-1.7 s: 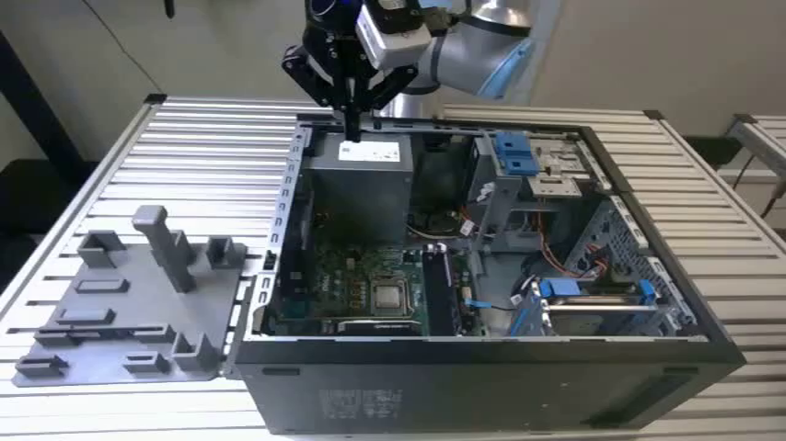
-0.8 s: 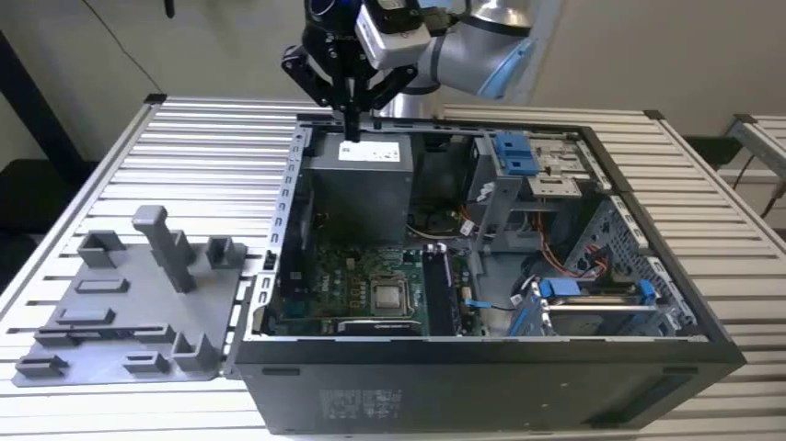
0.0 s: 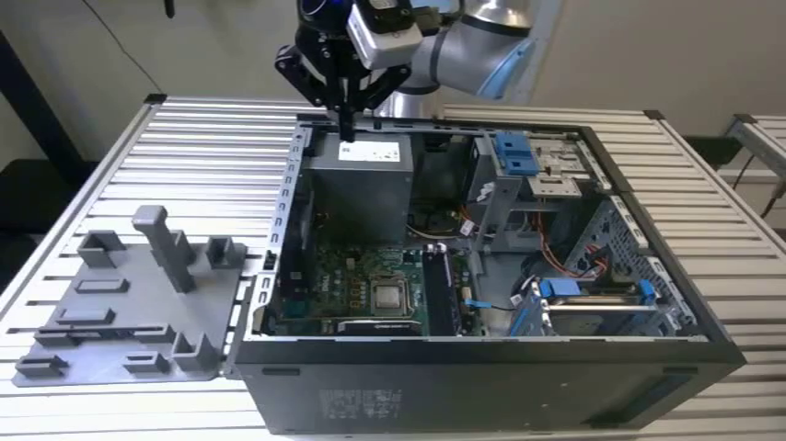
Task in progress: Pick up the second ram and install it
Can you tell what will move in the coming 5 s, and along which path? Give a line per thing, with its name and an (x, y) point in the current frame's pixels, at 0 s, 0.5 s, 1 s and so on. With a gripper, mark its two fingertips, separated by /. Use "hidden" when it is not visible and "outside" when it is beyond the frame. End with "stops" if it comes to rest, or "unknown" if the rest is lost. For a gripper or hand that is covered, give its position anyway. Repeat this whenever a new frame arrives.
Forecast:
gripper: (346, 137)/(346, 137) (340, 137)/(339, 137) (340, 137)/(339, 137) (340, 137)/(339, 137) (338, 137)/(338, 137) (332, 137)/(331, 137) (325, 137)/(325, 137) (317, 137)/(316, 137) (308, 137)/(308, 137) (301, 137)/(300, 137) (293, 137)/(293, 137)

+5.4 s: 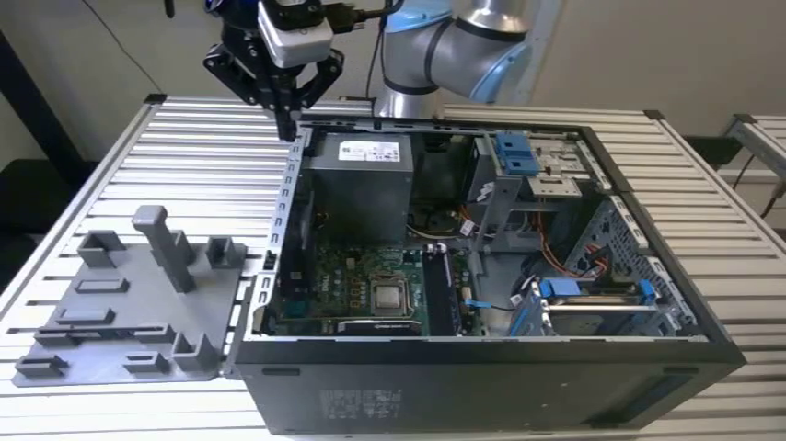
gripper: (287, 137)/(286, 137) (279, 137)/(278, 137) (270, 137)/(269, 137) (258, 138)/(258, 138) (247, 138)/(246, 138) (236, 138)/(236, 138) (226, 138)/(225, 138) (217, 138)/(217, 138) (207, 138)/(206, 138) (195, 138)/(195, 138) (185, 138)/(184, 138)

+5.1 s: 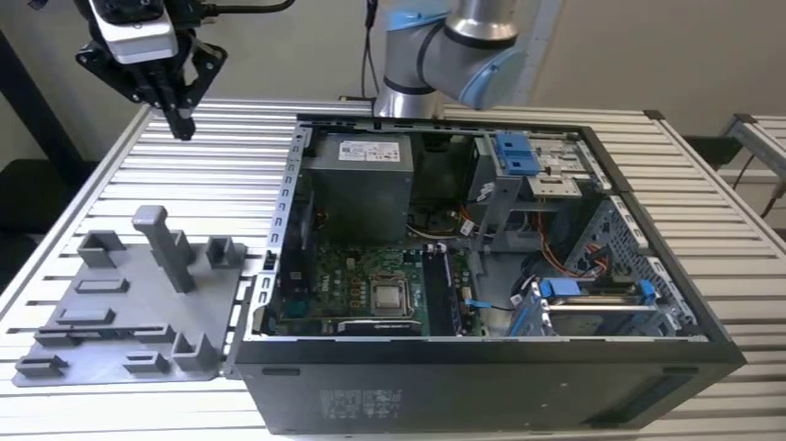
gripper: (183, 138)/(182, 138) (173, 138)/(172, 138) (163, 138)/(163, 138) (153, 139)/(152, 139) (142, 139)/(141, 139) (130, 139)/(130, 139) (119, 139)/(118, 139) (107, 139)/(106, 139) (96, 139)/(96, 139) (89, 139)/(89, 139) (83, 139)/(82, 139)

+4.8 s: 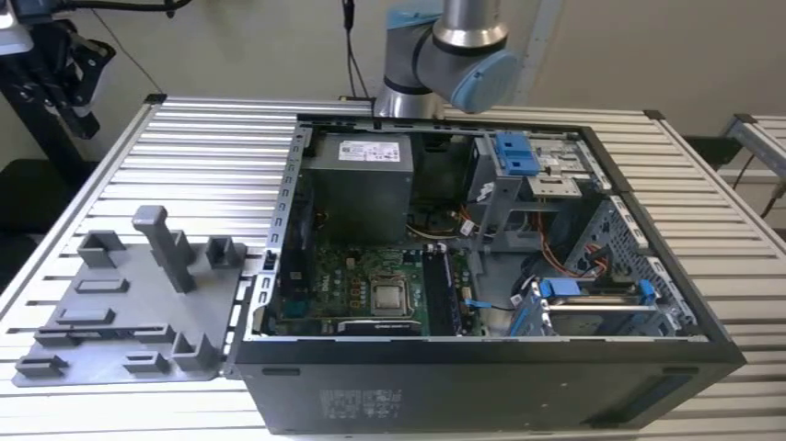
gripper: (84, 139)/(84, 139) (83, 139)/(82, 139) (82, 139)/(82, 139) (80, 142)/(80, 142) (76, 148)/(75, 148) (70, 156)/(70, 156) (64, 165)/(63, 165) (56, 175)/(55, 175) (50, 186)/(49, 186) (45, 194)/(45, 194) (42, 200)/(42, 200)

